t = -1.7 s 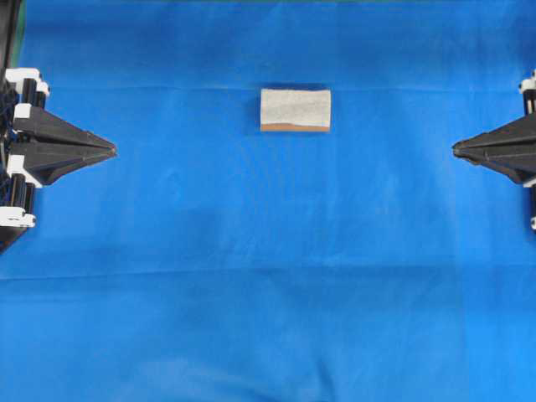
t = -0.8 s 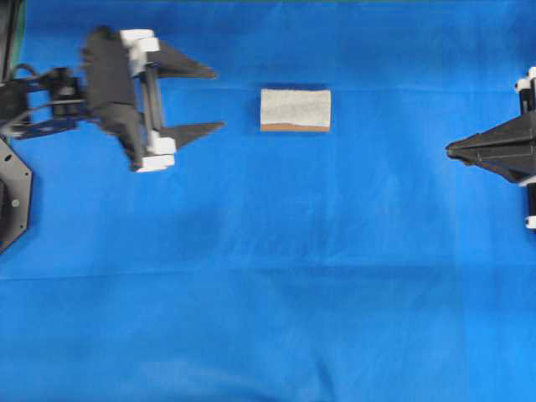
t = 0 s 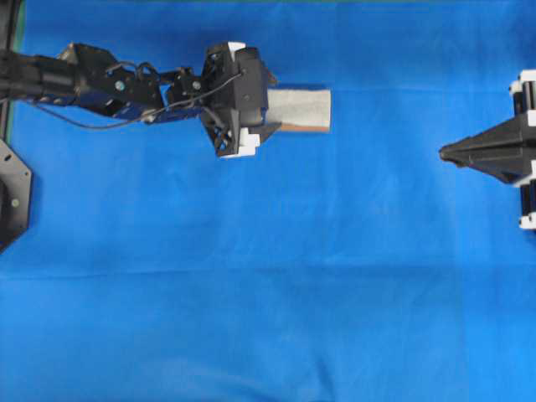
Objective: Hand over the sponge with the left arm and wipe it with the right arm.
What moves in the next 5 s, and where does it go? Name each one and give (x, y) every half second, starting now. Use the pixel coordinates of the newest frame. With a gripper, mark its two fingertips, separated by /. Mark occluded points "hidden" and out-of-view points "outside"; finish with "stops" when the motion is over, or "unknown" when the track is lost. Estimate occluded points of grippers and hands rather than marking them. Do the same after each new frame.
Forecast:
grey and orange sponge: (296, 110) (296, 109) (291, 100) (284, 127) (282, 175) (281, 179) (281, 179) (279, 179) (278, 179) (278, 179) (286, 178)
robot's left gripper: (278, 77)/(282, 131) (280, 81)/(284, 126) (275, 96)/(276, 109) (269, 104)/(270, 118) (268, 169)/(267, 184) (268, 169)/(267, 185) (269, 170)/(267, 186) (269, 171)/(267, 186) (268, 173)/(266, 187) (272, 155)/(266, 205) (220, 135)/(214, 204)
robot's right gripper: (447, 164)/(446, 145) (446, 165)/(444, 146) (444, 166)/(443, 147) (443, 163)/(442, 144) (432, 161)/(431, 143) (372, 174)/(371, 144) (307, 205)/(307, 140) (289, 208)/(291, 146) (290, 193)/(291, 160) (290, 193)/(291, 159) (300, 192)/(300, 159)

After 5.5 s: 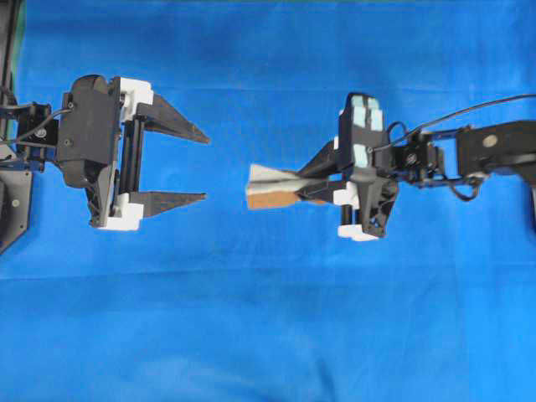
grey and orange sponge: (286, 187) (291, 204) (299, 161) (303, 121) (293, 194) (293, 215) (303, 147) (301, 157) (293, 222) (297, 204) (298, 167)
robot's right gripper: (298, 201)/(299, 170) (306, 221)/(306, 194) (311, 161)/(314, 135) (312, 128)/(317, 103) (308, 224)/(308, 198) (310, 237)/(309, 210) (316, 131)/(321, 106) (310, 162)/(313, 136) (312, 262)/(309, 235) (309, 202)/(310, 177) (308, 170)/(311, 145)

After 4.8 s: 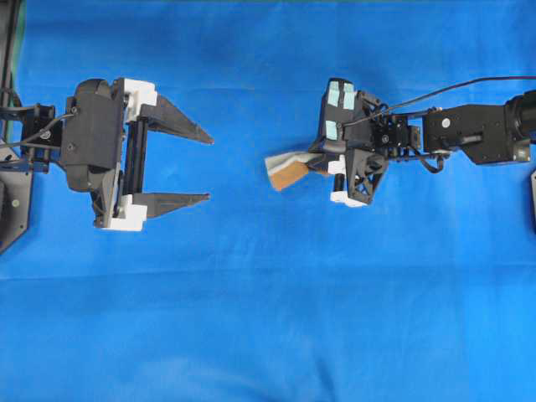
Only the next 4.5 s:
grey and orange sponge: (299, 167) (297, 168) (297, 173) (296, 177) (299, 181) stops
robot's left gripper: (212, 134)/(206, 204) (212, 134)/(206, 204) (212, 134)/(206, 204) (213, 134)/(206, 204) (212, 134)/(206, 204) (212, 134)/(206, 204) (193, 128)/(187, 200) (109, 119)/(102, 194) (64, 129)/(57, 200) (62, 128)/(54, 200)
robot's right gripper: (309, 170)/(312, 145) (307, 173)/(310, 148) (306, 190)/(312, 142) (305, 199)/(309, 148) (304, 192)/(309, 137) (319, 183)/(323, 121) (341, 182)/(345, 119) (432, 173)/(435, 105) (469, 183)/(473, 120) (472, 182)/(475, 119)

